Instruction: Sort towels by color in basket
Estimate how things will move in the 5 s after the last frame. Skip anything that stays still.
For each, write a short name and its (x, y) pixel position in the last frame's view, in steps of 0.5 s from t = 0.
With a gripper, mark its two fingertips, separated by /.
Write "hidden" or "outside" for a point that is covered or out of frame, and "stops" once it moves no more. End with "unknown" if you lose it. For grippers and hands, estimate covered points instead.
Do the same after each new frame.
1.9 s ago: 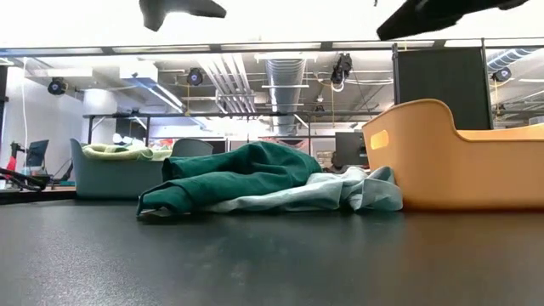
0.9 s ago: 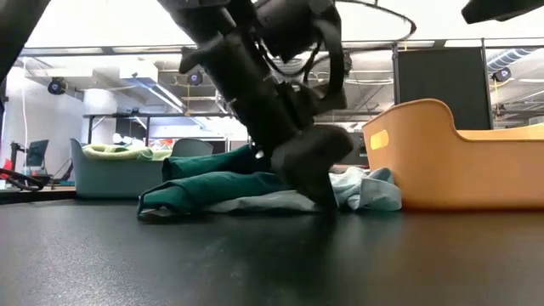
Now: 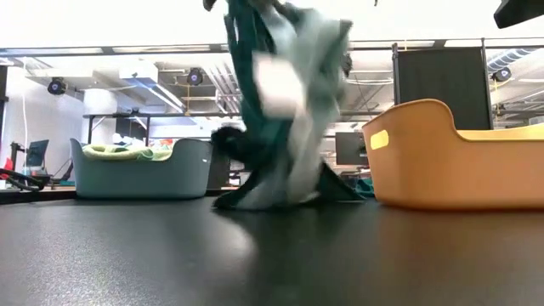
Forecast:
pale mint towel: (298, 104) (230, 82) (175, 84) (166, 97) (151, 125) (146, 145) (143, 149) (139, 148) (139, 148) (138, 150) (132, 149)
dark green towel: (270, 121) (194, 175) (178, 186) stops
left gripper: (274, 7)/(277, 3) outside (176, 10)/(180, 8) (165, 31)/(170, 29) (151, 94)/(156, 92) (156, 146)/(161, 145) (164, 159)/(169, 158) (153, 126)/(173, 121) (143, 140)/(172, 139) (140, 160)/(165, 158) (151, 123)/(171, 119)
right gripper: (494, 16)/(501, 28) (493, 15)/(499, 27) (437, 31)/(443, 41) (393, 53)/(429, 56) (370, 66)/(401, 71) (357, 72)/(381, 78) (360, 76)/(388, 87) (347, 59)/(376, 70) (338, 53)/(360, 62) (347, 65)/(374, 73) (348, 66)/(374, 73)

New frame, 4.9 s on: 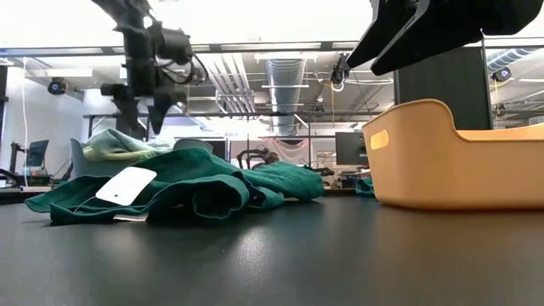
dark green towel: (178, 186) (178, 186) (169, 187) (159, 188) (186, 128) (258, 82) (318, 54) (376, 28) (424, 46) (465, 95) (506, 144)
left gripper: (136, 133)/(157, 134) (212, 79)/(224, 59) (184, 138)/(193, 124) (155, 197)/(163, 189) (199, 88)/(205, 84) outside outside (150, 60)/(153, 13) outside outside outside
right gripper: (348, 66)/(374, 73) (348, 66)/(376, 75) outside outside outside outside outside outside outside outside (455, 149)/(463, 151)

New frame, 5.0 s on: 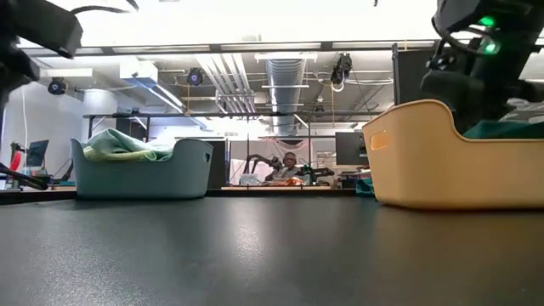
dark green towel: (506, 144) (507, 153) (508, 160) (508, 160) (516, 153) (527, 145) (524, 147) stops
navy blue towel: hidden hidden hidden (5, 194) (69, 145) (169, 80) (240, 76) (334, 66) (452, 73) (473, 128) (473, 130)
orange plastic basket: (456, 160) (456, 160) (456, 160) (456, 160) (455, 148) (454, 135) (451, 148) (448, 159) stops
left gripper: outside outside outside outside outside outside outside (120, 54)/(113, 20) (98, 99)/(103, 93) (115, 119)/(121, 114) (135, 106)/(142, 101)
right gripper: (455, 149)/(463, 151) (433, 125)/(455, 131) (404, 91)/(434, 102) (348, 47)/(360, 31) outside outside outside outside outside (447, 132)/(453, 133) (442, 126)/(460, 129)

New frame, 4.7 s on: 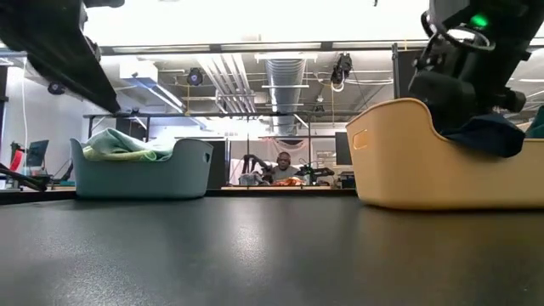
teal towel: hidden hidden hidden hidden hidden hidden (379, 95) (440, 49) (497, 128) (499, 132) (501, 136)
left gripper: (115, 113)/(121, 108) (148, 101)/(156, 97) (194, 126)/(199, 122) (186, 74)/(183, 49) (184, 64)/(187, 39) (145, 39)/(199, 13) (133, 28)/(186, 3) (125, 22)/(178, 0) (151, 22)/(203, 0) outside outside
right gripper: (442, 140)/(450, 142) (442, 117)/(466, 121) (404, 81)/(435, 76) (384, 136)/(410, 138) (387, 183)/(412, 183) (391, 166)/(396, 166) (391, 49)/(396, 49) outside (442, 144)/(450, 144) (426, 139)/(447, 139) (410, 134)/(443, 134)

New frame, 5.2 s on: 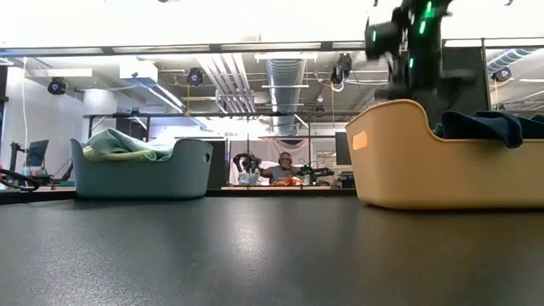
navy blue towel: (481, 136) (481, 136) (481, 136) (481, 136) (479, 143) (476, 151) stops
purple towel: hidden hidden hidden hidden (469, 118) (457, 129) (459, 117) (466, 121) stops
left gripper: outside (226, 18)/(234, 5) (230, 21)/(238, 7) (247, 46)/(257, 36) (258, 61)/(269, 54) outside outside (125, 18)/(132, 0) (109, 18)/(116, 3) (111, 28)/(112, 12) (129, 42)/(117, 26)
right gripper: (404, 132)/(442, 132) (410, 157)/(436, 157) (416, 157)/(422, 157) (452, 116)/(458, 117) (460, 120)/(470, 121) (423, 126)/(453, 125) (396, 100)/(442, 99) (403, 137)/(428, 141) (409, 125)/(427, 129) (391, 102)/(412, 109) (357, 73)/(377, 88)

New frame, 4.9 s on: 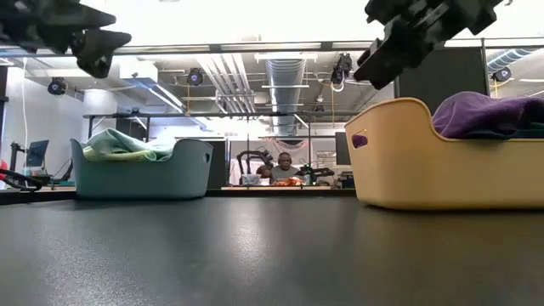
left gripper: (131, 37)/(116, 19) (122, 61)/(124, 56) (120, 70)/(123, 64) (119, 76)/(122, 71) (119, 88)/(120, 80) (121, 91)/(119, 79) stops
right gripper: (354, 76)/(377, 88) (365, 59)/(377, 87) (387, 67)/(397, 93) (404, 72)/(412, 96) (417, 79)/(425, 100) (413, 82)/(425, 102) (413, 86)/(427, 106) (413, 84)/(427, 105) (410, 72)/(418, 84) (412, 62)/(415, 66) (427, 56)/(431, 60)

